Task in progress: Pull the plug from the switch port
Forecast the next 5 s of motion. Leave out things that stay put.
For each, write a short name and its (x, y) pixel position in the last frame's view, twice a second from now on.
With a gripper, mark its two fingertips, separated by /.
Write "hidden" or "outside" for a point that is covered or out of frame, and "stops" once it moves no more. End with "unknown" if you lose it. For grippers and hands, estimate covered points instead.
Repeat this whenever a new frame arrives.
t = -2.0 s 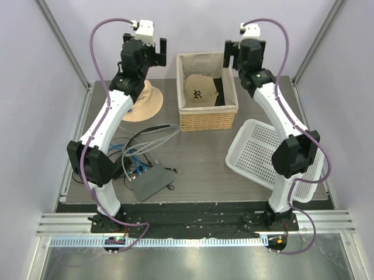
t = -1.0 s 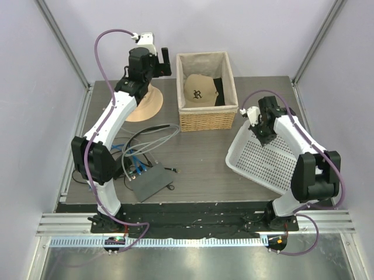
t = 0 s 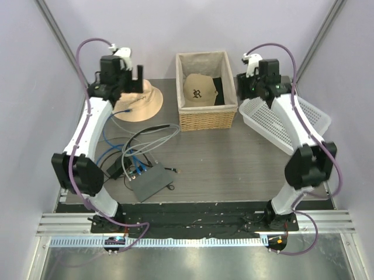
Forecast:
dark grey network switch: (151, 182) (151, 182) (151, 182) (151, 182) (151, 182) (151, 182) hidden hidden (178, 155) stops
black power adapter: (118, 167) (118, 167) (118, 167) (118, 167) hidden hidden hidden hidden (127, 167) stops
grey ethernet cables: (146, 142) (146, 142) (146, 142) (146, 142) (146, 142) (147, 140) (149, 133) (144, 129) (143, 131) (140, 132) (139, 132)
black ethernet cable: (136, 150) (136, 150) (136, 150) (136, 150) (136, 150) (137, 147) (144, 135) (142, 132) (141, 133) stops
blue ethernet cables: (116, 148) (116, 148) (116, 148) (116, 148) (116, 148) (117, 148) (121, 147) (126, 148) (129, 148) stops
robot's left gripper: (120, 83)/(141, 84) (103, 160)/(103, 160) (132, 187)/(132, 187) (136, 190)/(136, 190) (128, 197)/(128, 197) (140, 197)/(140, 197) (198, 176)/(198, 176) (203, 158)/(203, 161) (183, 136)/(194, 152) (175, 126)/(188, 134) (171, 128)/(183, 132)
robot's right gripper: (238, 94)/(249, 90) (210, 120)/(222, 113) (213, 118)/(227, 111) (218, 116)/(232, 108) (220, 116)/(234, 109) (221, 120)/(235, 112) (227, 124)/(241, 117) (231, 131)/(245, 124) (222, 141)/(235, 131) (213, 141)/(224, 130) (203, 145)/(209, 132)

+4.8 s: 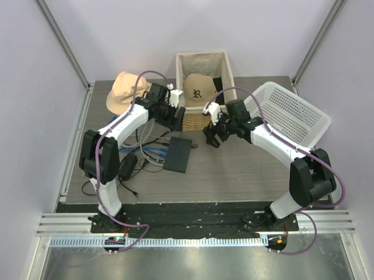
robot's left gripper: (170, 125)/(182, 130) (170, 133)/(182, 135) (170, 137)/(181, 138) (172, 138)/(181, 138) (172, 138)/(181, 137) (172, 138)/(181, 137) (172, 138)/(181, 137) (176, 146)/(176, 146) (177, 146)/(177, 146) (178, 145)/(178, 145) (179, 143)/(179, 143)
robot's right gripper: (207, 142)/(215, 130) (201, 144)/(206, 132) (195, 150)/(198, 138) (194, 151)/(197, 140) (192, 151)/(195, 141) (192, 149)/(194, 142) (193, 147)/(193, 146) (192, 148)/(193, 147) (192, 148)/(192, 147) (193, 147)/(193, 146) (198, 145)/(199, 144)

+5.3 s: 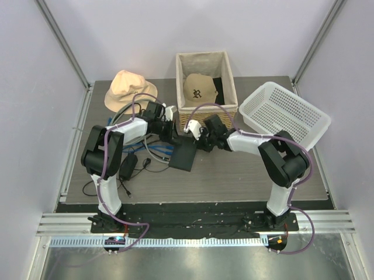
dark grey network switch: (183, 153) (184, 154) (180, 156) (182, 156) (184, 155) (179, 158) (176, 159) (179, 160) (192, 165) (200, 165) (200, 164)
black power adapter: (128, 167) (128, 167) (128, 167) (128, 167) (128, 167) (128, 167) (128, 167) (129, 167) (133, 170) (144, 173) (145, 173)
grey ethernet cables: (137, 130) (137, 130) (136, 131) (136, 131) (137, 131) (135, 132) (134, 134) (136, 136) (143, 141) (147, 151) (147, 152)
black ethernet cable: (138, 132) (138, 132) (137, 133) (138, 133) (139, 133) (137, 134) (135, 136) (137, 138) (143, 143) (154, 151) (155, 152)
blue ethernet cables: (133, 146) (133, 146) (131, 146) (132, 146) (133, 146) (130, 148) (128, 149) (130, 150) (137, 155) (145, 161) (146, 162)
robot's left gripper: (180, 143)/(180, 143) (179, 143)/(179, 143) (179, 152)/(179, 152) (183, 150)/(183, 150) (185, 149)/(185, 149) (175, 153)/(178, 153) (162, 147)/(168, 147) (162, 160)/(165, 160) (177, 170)/(180, 170) (180, 154)/(186, 155) (177, 139)/(184, 140)
robot's right gripper: (200, 146)/(200, 145) (201, 149)/(201, 148) (196, 152)/(196, 151) (199, 150)/(199, 149) (205, 148)/(206, 147) (206, 148)/(214, 141) (197, 146)/(203, 141) (192, 150)/(197, 145) (197, 150)/(202, 145) (203, 134)/(211, 128) (204, 141)/(211, 134)

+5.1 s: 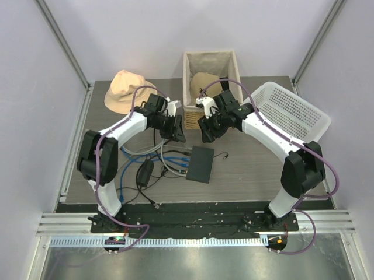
robot's left gripper: (179, 140)/(185, 140) (184, 138)/(189, 138) (181, 147)/(187, 148) (184, 138)/(190, 139) (185, 142)/(191, 144) (189, 145)/(193, 145) (189, 146)/(192, 146) (191, 147)/(193, 148) (193, 149)/(194, 150) stops
robot's right gripper: (203, 141)/(210, 136) (204, 149)/(206, 147) (206, 153)/(208, 152) (201, 131)/(202, 130) (202, 140)/(203, 139) (205, 161)/(206, 160) stops

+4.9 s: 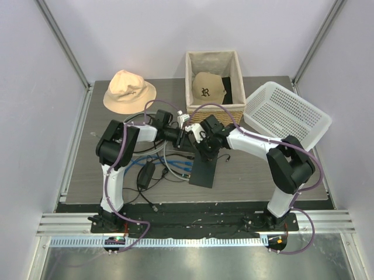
dark grey network switch: (203, 169) (204, 170) (204, 171) (203, 171) (200, 178) (200, 179) (200, 180) (202, 182) stops
black power adapter: (146, 176) (146, 177) (146, 178) (146, 178) (145, 185) (145, 185) (145, 185) (146, 190) (146, 194) (148, 199) (148, 199)
grey ethernet cables: (149, 149) (150, 150) (150, 151) (150, 152) (146, 157) (146, 158) (146, 158) (147, 161) (148, 165) (145, 170) (141, 170)
black ethernet cable: (157, 153) (157, 154) (156, 155) (154, 156) (151, 161) (150, 162) (150, 163) (151, 166) (151, 169) (146, 172) (144, 171)
blue ethernet cables: (148, 164) (148, 166) (148, 167) (148, 167) (146, 173) (146, 173) (146, 174) (147, 177) (149, 179) (149, 184) (149, 184)
robot's left gripper: (194, 151)/(195, 152) (194, 152)/(194, 152) (192, 154)/(194, 155) (190, 156)/(192, 156) (186, 161)/(189, 160) (187, 162)/(190, 160) (189, 163)/(190, 162) (191, 165)/(191, 165) (190, 168)/(190, 168) (179, 175)/(179, 175) (177, 158)/(179, 158)
robot's right gripper: (204, 160)/(204, 160) (203, 161)/(203, 161) (203, 161)/(203, 161) (202, 163)/(202, 163) (201, 160)/(201, 160) (202, 167)/(202, 167) (200, 167)/(200, 167) (202, 169)/(202, 169) (202, 170)/(202, 170) (200, 166)/(200, 166) (205, 155)/(211, 150)

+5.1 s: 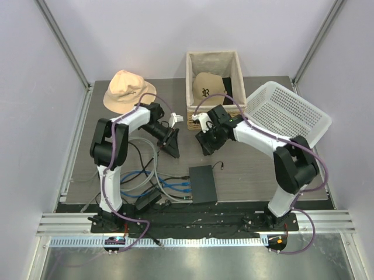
dark grey network switch: (203, 184) (203, 184) (203, 183) (202, 173) (200, 159) (200, 159) (200, 159) (200, 159) (202, 161) stops
grey ethernet cables: (140, 170) (140, 170) (140, 170) (140, 163) stops
black ethernet cable: (144, 171) (144, 171) (144, 170) (143, 165) (144, 164) (144, 164) (144, 164) (144, 164) (145, 167) (145, 167) (141, 163)
blue ethernet cables: (148, 184) (148, 184) (148, 184) (148, 179) (148, 174) (148, 174) (148, 174) (149, 174) stops
robot's left gripper: (176, 157)/(179, 157) (177, 146)/(181, 145) (176, 139)/(180, 138) (175, 139)/(180, 138) (174, 146)/(179, 145) (176, 150)/(180, 148) (180, 152)/(183, 150) (183, 156)/(186, 155) (185, 157)/(185, 157) (184, 157)/(184, 157) (176, 148)/(176, 148)
robot's right gripper: (204, 154)/(211, 148) (204, 184)/(205, 165) (204, 210)/(201, 189) (205, 185)/(208, 168) (207, 164)/(213, 146) (198, 151)/(198, 151) (195, 155)/(195, 155) (195, 154)/(195, 154) (194, 154)/(194, 154) stops

